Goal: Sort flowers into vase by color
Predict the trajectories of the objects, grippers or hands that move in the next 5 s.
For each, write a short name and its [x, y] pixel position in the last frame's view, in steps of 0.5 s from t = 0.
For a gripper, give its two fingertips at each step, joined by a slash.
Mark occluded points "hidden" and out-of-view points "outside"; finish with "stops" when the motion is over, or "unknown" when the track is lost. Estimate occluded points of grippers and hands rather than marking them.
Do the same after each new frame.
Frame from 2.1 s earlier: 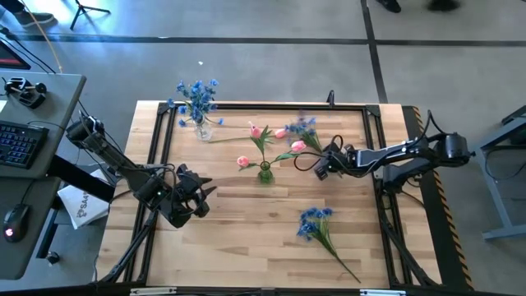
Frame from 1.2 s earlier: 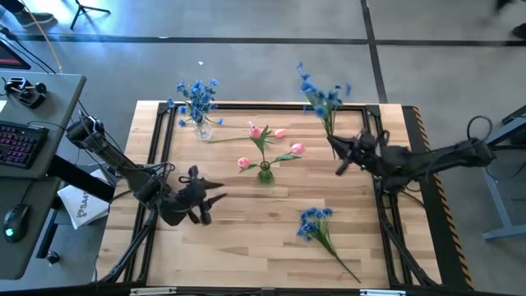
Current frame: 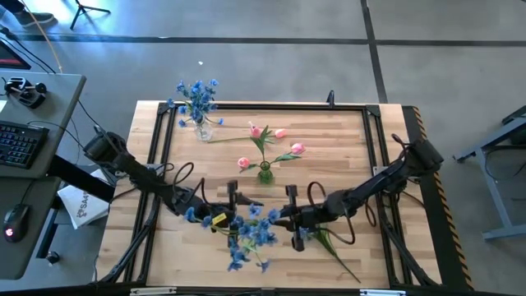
large blue flower bunch: [247, 231] [245, 230] [238, 220] [235, 214] [229, 210] [197, 185] [186, 146] [182, 129] [165, 123] [165, 123] [173, 123]
robot's left gripper: [263, 206]/[264, 221] [264, 208]/[264, 223] [264, 208]/[264, 223] [266, 205]/[266, 219] [264, 211]/[264, 212] [223, 173]/[223, 174] [195, 130]/[195, 130] [191, 121]/[191, 121] [180, 120]/[180, 120] [185, 120]/[185, 120] [191, 121]/[191, 121]
robot's right gripper: [265, 221]/[265, 221] [264, 218]/[264, 218] [265, 213]/[265, 213] [263, 209]/[263, 209] [263, 209]/[263, 207] [274, 205]/[276, 193] stops

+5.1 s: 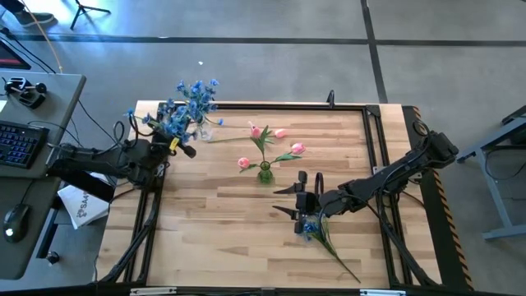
large blue flower bunch: [175, 123] [179, 118] [183, 115] [188, 112] [191, 112] [195, 111] [199, 111] stops
robot's left gripper: [190, 119]/[190, 119] [194, 117]/[194, 117] [196, 116]/[196, 116] [198, 118]/[198, 118] [200, 119]/[201, 120] [198, 123]/[204, 128] [194, 122]/[199, 127] [198, 127]/[198, 128] [194, 126]/[198, 130] [173, 122]/[181, 128] [181, 153]/[186, 160]

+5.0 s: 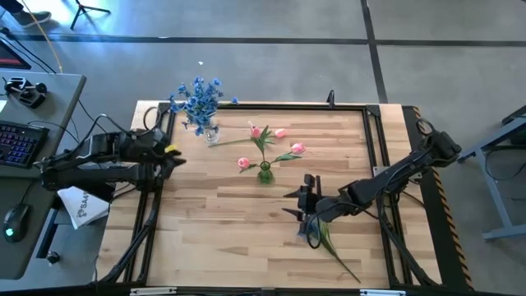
large blue flower bunch: [201, 110] [201, 110] [201, 110] [201, 109] [199, 106] [198, 103] stops
pink tulip: [254, 138] [254, 138] [254, 138] [254, 138] [254, 138] [254, 138] [254, 138] [254, 137] [268, 157] [269, 159] [269, 153]
robot's left gripper: [181, 153]/[186, 160] [209, 178]/[209, 187] [214, 154]/[220, 160] [217, 144]/[223, 148] [211, 140]/[214, 141] [214, 143]/[216, 144] [225, 145]/[228, 148] [228, 142]/[234, 147] [240, 162]/[243, 166] [237, 158]/[239, 164] [236, 164]/[237, 164]

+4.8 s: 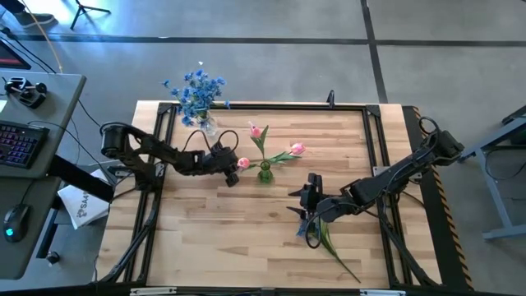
pink tulip: [270, 160] [269, 139] [276, 151] [283, 183] [288, 196] [290, 186] [285, 157] [274, 155] [264, 148] [260, 141] [260, 138]
robot's left gripper: [236, 162]/[238, 165] [241, 158]/[241, 158] [238, 158]/[238, 158] [236, 184]/[236, 184] [244, 191]/[244, 191] [241, 181]/[242, 183] [224, 175]/[229, 182] stops
robot's right gripper: [287, 207]/[289, 195] [286, 205]/[288, 193] [283, 203]/[285, 192] [275, 202]/[277, 188] [277, 205]/[278, 190] [283, 178]/[284, 177] [284, 160]/[284, 160] [273, 154]/[273, 154] [264, 152]/[264, 150] [268, 140]/[273, 127] [289, 156]/[294, 140]

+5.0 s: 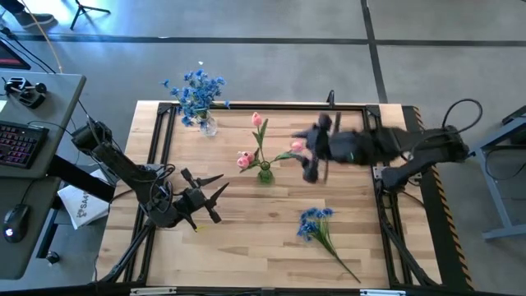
small blue flower bunch: [321, 234] [321, 234] [321, 234] [321, 234] [313, 228] [303, 207] [290, 204] [277, 201] [264, 198] [264, 196] [260, 189]
robot's left gripper: [224, 176]/[228, 182] [214, 185]/[218, 192] [208, 191]/[211, 199] [209, 191]/[212, 199] [209, 192]/[213, 200] [227, 224]/[226, 232] [245, 217]/[244, 226] [258, 202]/[257, 218] [269, 195]/[269, 210] [270, 192]/[271, 203] [271, 191]/[271, 203]
robot's right gripper: [287, 152]/[292, 136] [318, 227]/[319, 211] [336, 256]/[340, 245] [334, 257]/[337, 246] [335, 241]/[335, 240] [308, 221]/[308, 221] [295, 209]/[295, 209] [271, 204]/[271, 204] [267, 204]/[267, 204] [266, 202]/[266, 202] [264, 194]/[264, 193]

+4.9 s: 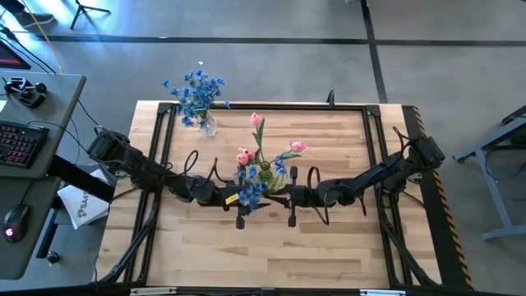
small blue flower bunch: [261, 187] [256, 196] [234, 205] [196, 164] [206, 159] [207, 131] [205, 111] [202, 104] [201, 102] stops
robot's left gripper: [271, 192]/[271, 204] [271, 196]/[271, 200] [253, 208]/[253, 208] [207, 157]/[207, 158] [219, 162]/[219, 162] [214, 118]/[214, 118] [215, 112]/[215, 112] [210, 108]/[211, 109] [209, 106]/[214, 110] [211, 106]/[217, 112] [206, 108]/[206, 109]
robot's right gripper: [265, 194]/[265, 194] [264, 194]/[264, 193] [272, 209]/[272, 200] [278, 211]/[279, 202] stops

